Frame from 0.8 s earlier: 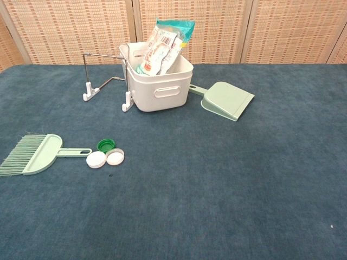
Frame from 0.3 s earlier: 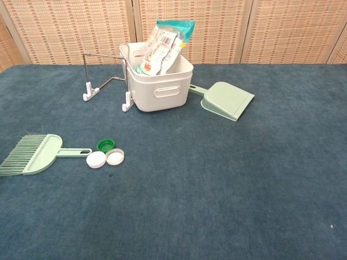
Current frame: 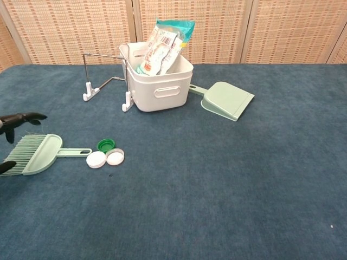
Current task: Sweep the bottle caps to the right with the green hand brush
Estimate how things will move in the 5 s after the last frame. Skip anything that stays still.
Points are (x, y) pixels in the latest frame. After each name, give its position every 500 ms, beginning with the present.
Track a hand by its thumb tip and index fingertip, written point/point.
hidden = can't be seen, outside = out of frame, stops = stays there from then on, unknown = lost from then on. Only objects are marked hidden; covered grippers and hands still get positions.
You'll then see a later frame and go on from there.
green hand brush: (39, 154) (39, 154) (39, 154) (38, 156) (38, 155) (46, 144) (66, 138) (88, 143) (111, 146) (137, 149) (130, 121)
green bottle cap: (106, 146) (106, 146) (106, 146) (106, 146) (106, 146) (106, 146) (106, 146) (106, 146) hidden (114, 147) hidden
white bottle cap: (96, 160) (96, 160) (96, 160) (96, 160) (96, 160) (96, 160) (96, 160) (96, 160) hidden (106, 164) (106, 164)
white bottle cap with translucent rim: (115, 157) (115, 157) (115, 157) (115, 157) (115, 157) (115, 157) (115, 157) (115, 157) (122, 159) hidden (125, 160)
silver and black robot hand: (15, 163)/(47, 117) (45, 161)/(67, 133) (62, 160)/(80, 144) (62, 159)/(75, 146) (64, 157)/(71, 145) (70, 140)/(75, 127) (80, 125)/(83, 112) (101, 130)/(104, 117) (129, 134)/(132, 122) (159, 141)/(162, 129) (151, 112)/(154, 100)

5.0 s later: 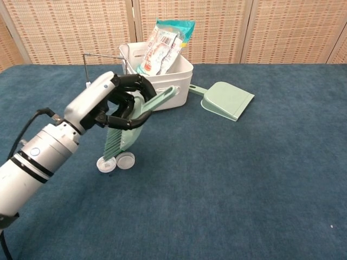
green hand brush: (130, 121) (88, 118) (91, 127) (98, 138) (117, 150) (139, 154) (130, 138) (69, 134) (33, 152) (37, 161) (41, 161)
green bottle cap: hidden (114, 147) (114, 147) (114, 147) (114, 147) hidden (144, 151) stops
white bottle cap: (106, 164) (106, 164) (106, 164) (106, 164) (106, 164) (137, 171) stops
white bottle cap with translucent rim: (125, 160) (125, 160) (125, 160) (125, 160) (132, 160) (147, 161) (153, 161) stops
silver and black robot hand: (151, 112)/(154, 100) (108, 105)/(110, 94) (109, 112)/(111, 101) (117, 124)/(118, 113) (138, 138)/(140, 127) (162, 142)/(164, 131) (152, 128)/(155, 115) (95, 130)/(100, 117) (60, 152)/(74, 130) (62, 160)/(82, 120) outside

